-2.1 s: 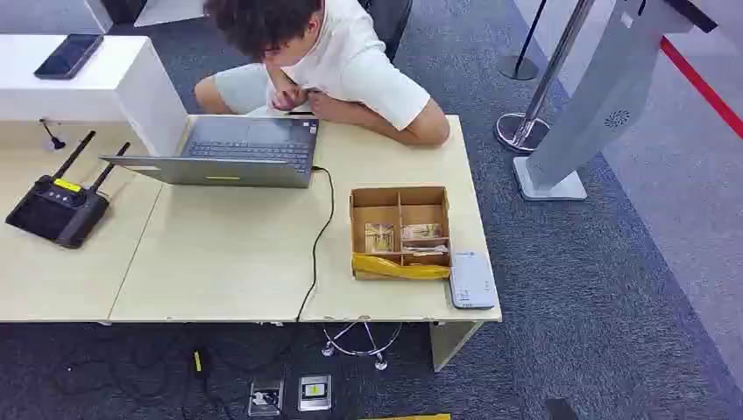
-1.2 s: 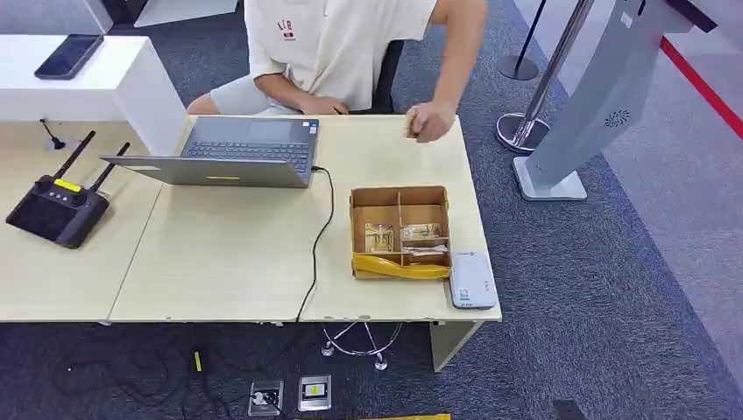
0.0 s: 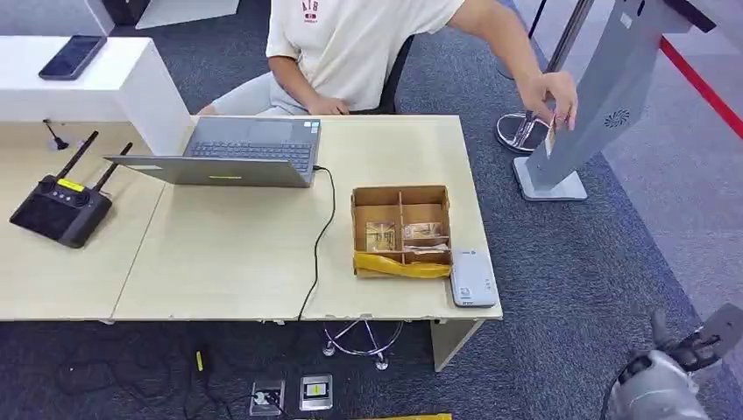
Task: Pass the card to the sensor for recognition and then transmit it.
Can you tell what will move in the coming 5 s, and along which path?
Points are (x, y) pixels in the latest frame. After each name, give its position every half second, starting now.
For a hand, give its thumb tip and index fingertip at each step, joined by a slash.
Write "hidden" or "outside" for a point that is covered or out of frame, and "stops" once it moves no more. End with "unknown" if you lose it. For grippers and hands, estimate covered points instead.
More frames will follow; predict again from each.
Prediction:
yellow printed card: (550, 138) (571, 114) (560, 75) (535, 104) (532, 127) (535, 128) (529, 154) (516, 197) (502, 240) (488, 252) (485, 253)
human hand on the left: (347, 109)/(342, 116) (351, 109)/(345, 116) (349, 109)/(343, 116) (349, 108)/(342, 116) (351, 108)/(342, 115) (351, 108)/(342, 115) (340, 102)/(336, 112) (325, 94)/(329, 109) stops
human hand on the right: (550, 121)/(558, 126) (564, 99)/(575, 101) (541, 62)/(552, 57) (505, 95)/(516, 93) (475, 120)/(485, 124) (413, 127)/(421, 138) (356, 112)/(356, 123) (314, 88)/(303, 96) stops
right robot hand: (659, 312)/(700, 331) (735, 154)/(741, 142) (627, 110)/(669, 70) (582, 134)/(602, 49) (553, 138)/(567, 73) (542, 137)/(549, 105) (529, 160)/(531, 143) (515, 202)/(514, 186) (498, 244)/(501, 229) (483, 255)/(488, 240) (480, 256)/(485, 241)

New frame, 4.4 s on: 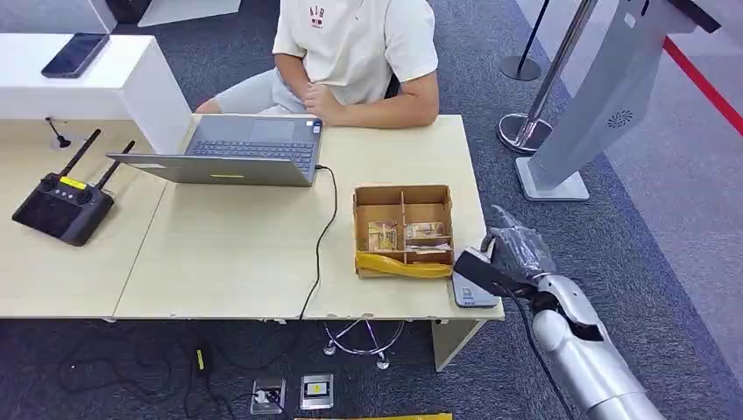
yellow printed card: (489, 252) (486, 253) (483, 254) (479, 255) (488, 201) (476, 179) (459, 165) (420, 167) (377, 173) (365, 175) (362, 177)
human hand on the left: (326, 94)/(330, 109) (325, 94)/(329, 109) (325, 95)/(327, 110) (324, 95)/(326, 110) (327, 94)/(331, 109) (333, 100)/(334, 111) (341, 107)/(336, 114) stops
human hand on the right: (316, 88)/(304, 96) (315, 89)/(303, 97) (314, 89)/(303, 97) (313, 89)/(302, 97) (320, 85)/(309, 96) (369, 114)/(365, 123) (429, 152)/(434, 159) (414, 160)/(419, 169) (381, 161)/(383, 173) (372, 164)/(375, 176) (370, 167)/(374, 178)
right robot hand: (484, 255)/(489, 240) (481, 256)/(485, 241) (477, 257)/(482, 242) (474, 258)/(478, 242) (482, 206)/(485, 189) (471, 184)/(472, 168) (455, 169)/(454, 154) (451, 169)/(455, 141) (451, 173)/(461, 129) (480, 201)/(487, 155) (517, 235)/(519, 190)

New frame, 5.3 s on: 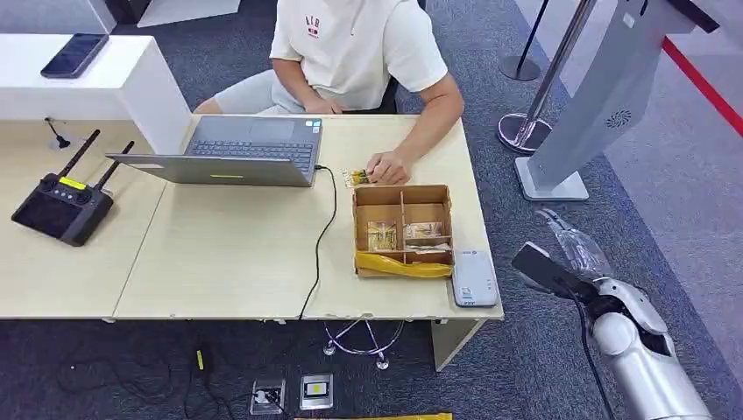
right robot hand: (539, 255)/(537, 211) (517, 247)/(509, 195) (483, 255)/(480, 197) (454, 258)/(451, 205) (435, 254)/(430, 202) (428, 252)/(422, 202) (428, 253)/(422, 206) (429, 253)/(425, 218) (431, 251)/(430, 236) (432, 247)/(430, 231) (433, 242)/(431, 227)

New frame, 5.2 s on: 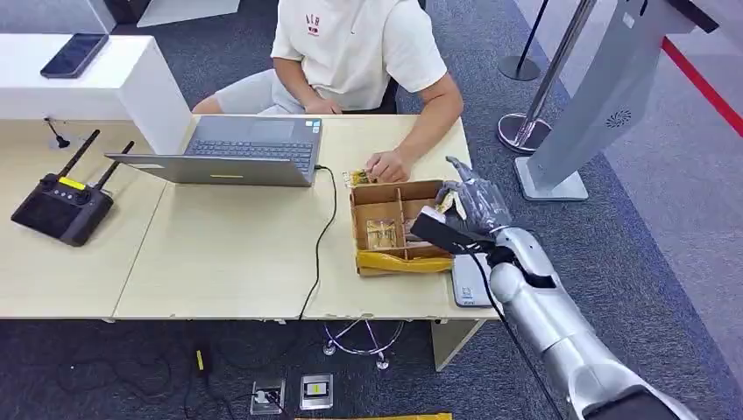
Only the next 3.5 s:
yellow printed card: (446, 204) (460, 123) (453, 133) (448, 153) (439, 212) (426, 244) hidden (427, 242)
human hand on the right: (366, 168)/(370, 180) (411, 128)/(407, 146) (426, 133)/(437, 149) (445, 146)/(456, 155) (441, 199)/(449, 213) (420, 234)/(427, 254) (405, 222)/(407, 249) (368, 178)/(370, 194)
right robot hand: (443, 212)/(442, 195) (457, 133)/(456, 113) (448, 140)/(448, 121) (501, 141)/(509, 97) (614, 131)/(651, 59) (705, 278)/(738, 287) outside outside

